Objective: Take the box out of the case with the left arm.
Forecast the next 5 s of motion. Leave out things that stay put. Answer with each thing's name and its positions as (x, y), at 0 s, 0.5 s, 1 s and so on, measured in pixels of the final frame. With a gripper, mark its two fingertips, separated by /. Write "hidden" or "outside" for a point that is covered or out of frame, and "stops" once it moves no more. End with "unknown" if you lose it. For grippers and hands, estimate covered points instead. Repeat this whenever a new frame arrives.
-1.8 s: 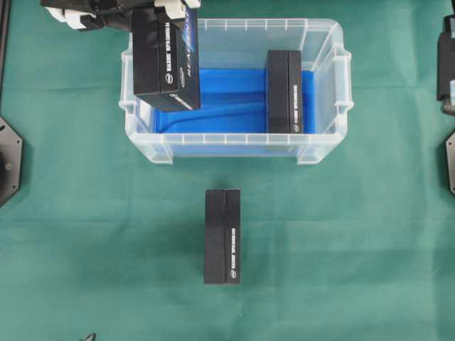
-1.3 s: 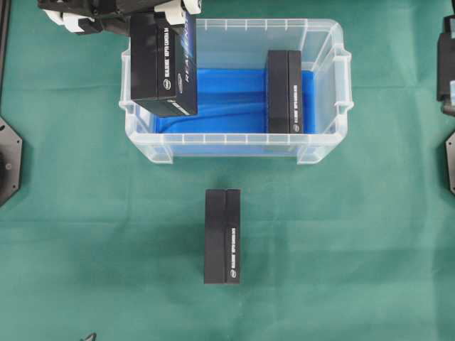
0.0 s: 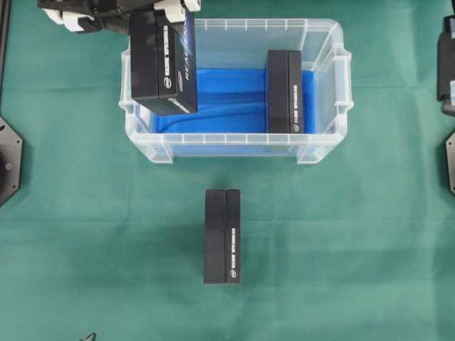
black camera box: (164, 60) (157, 130) (142, 202) (138, 230) (142, 228) (149, 232) (146, 236) (151, 236) stops
robot's left gripper: (133, 27)/(181, 24) (125, 112)/(174, 111) (104, 207)/(154, 207) (102, 213)/(152, 214) (113, 217)/(158, 218) (127, 223)/(165, 225) (125, 228)/(162, 231) (128, 231)/(169, 233) (124, 231)/(174, 234) (113, 227)/(168, 229) (91, 224)/(148, 227)

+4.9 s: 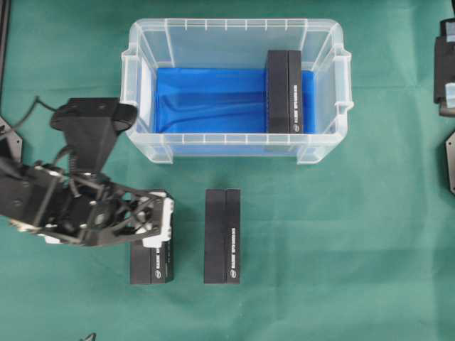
robot's left gripper: (98, 223)/(156, 226) (51, 213)/(107, 217) (31, 188)/(86, 190) (24, 126)/(78, 126) (20, 90)/(74, 88) (23, 90)/(77, 88) (73, 79)/(129, 79) (155, 61)/(211, 61) (230, 55)/(287, 57) (266, 63)/(322, 67) (269, 70)/(324, 76)

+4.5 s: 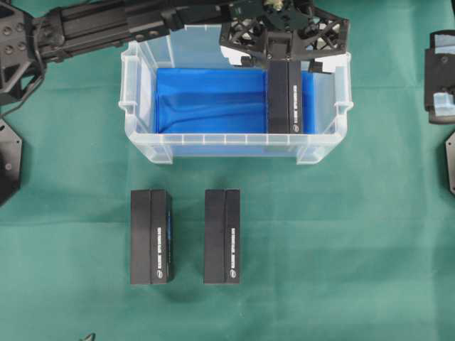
robot's left gripper: (266, 63)/(322, 67) (269, 70)/(324, 76) (268, 71)/(324, 76) (268, 71)/(324, 76) (266, 74)/(320, 80) (261, 83)/(312, 89) (263, 86)/(312, 91) (260, 90)/(309, 95) (260, 91)/(309, 95) (267, 97)/(303, 98) (270, 100)/(306, 102)

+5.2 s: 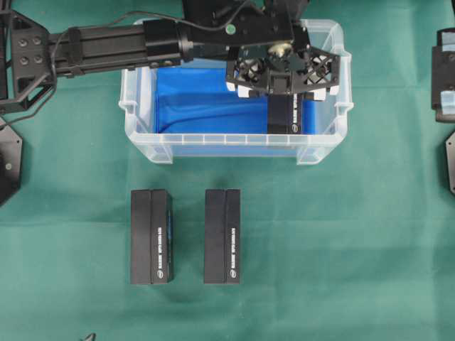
black camera box: (284, 97) (294, 84) (294, 77) (291, 72) (291, 72) (291, 72) (295, 110) (294, 183) (293, 208) (292, 229) (294, 237)
robot's left gripper: (272, 97)/(309, 99) (279, 63)/(325, 64) (273, 51)/(322, 51) (272, 51)/(321, 51) (272, 51)/(321, 51) (272, 52)/(322, 53) (277, 95)/(327, 97) (273, 177)/(326, 182) (266, 223)/(319, 227) (276, 224)/(325, 229) (277, 234)/(320, 237)

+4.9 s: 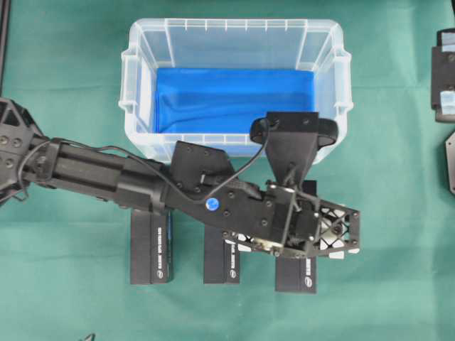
black camera box: (296, 237) (281, 237) (274, 232) (274, 232) (278, 234) (283, 237) stops
robot's left gripper: (278, 233)/(322, 237) (266, 234)/(306, 238) (261, 229)/(299, 232) (261, 231)/(298, 234) (263, 232)/(310, 236) (263, 232)/(310, 236) (271, 230)/(321, 233) (276, 217)/(331, 223) (252, 217)/(308, 225) (152, 219)/(207, 224) (40, 225)/(92, 230)

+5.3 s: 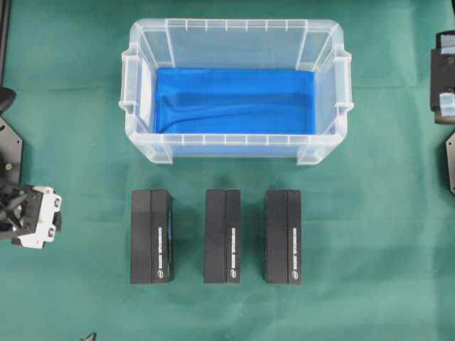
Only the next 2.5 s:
robot's left gripper: (7, 216)/(58, 221) outside/(47, 181) (8, 113)/(60, 115) (6, 80)/(57, 81) stops

